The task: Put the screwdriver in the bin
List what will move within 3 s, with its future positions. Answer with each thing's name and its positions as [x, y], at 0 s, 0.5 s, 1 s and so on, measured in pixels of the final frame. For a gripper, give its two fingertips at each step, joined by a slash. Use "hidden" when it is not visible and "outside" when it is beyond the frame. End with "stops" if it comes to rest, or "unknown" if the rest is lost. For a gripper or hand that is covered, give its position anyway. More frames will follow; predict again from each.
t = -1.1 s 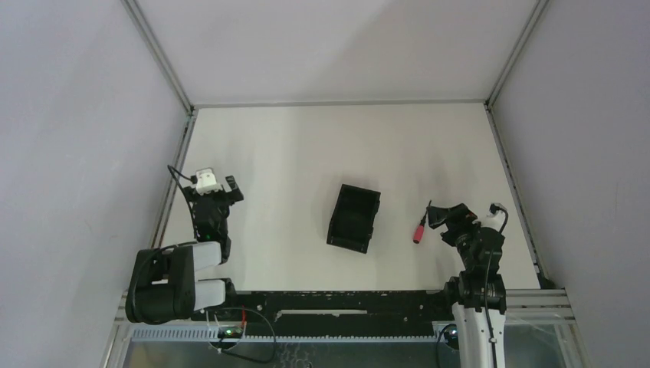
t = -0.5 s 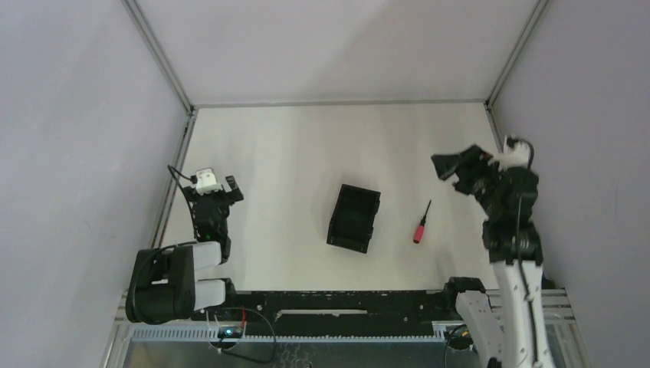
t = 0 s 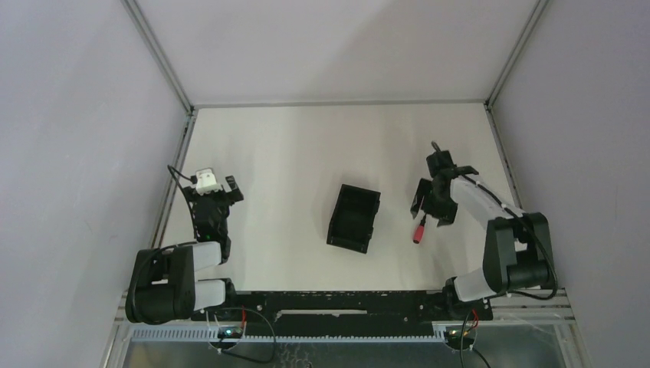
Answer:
red-handled screwdriver: [421, 225] [427, 210] [424, 194] [371, 206] [353, 219] [354, 226] [354, 228]
right gripper: [413, 215]/[440, 225] [422, 211]/[436, 216] [420, 194]/[428, 197] [366, 205]/[375, 205] [349, 217]/[357, 215] [353, 217]/[361, 208] [382, 195]/[389, 166]

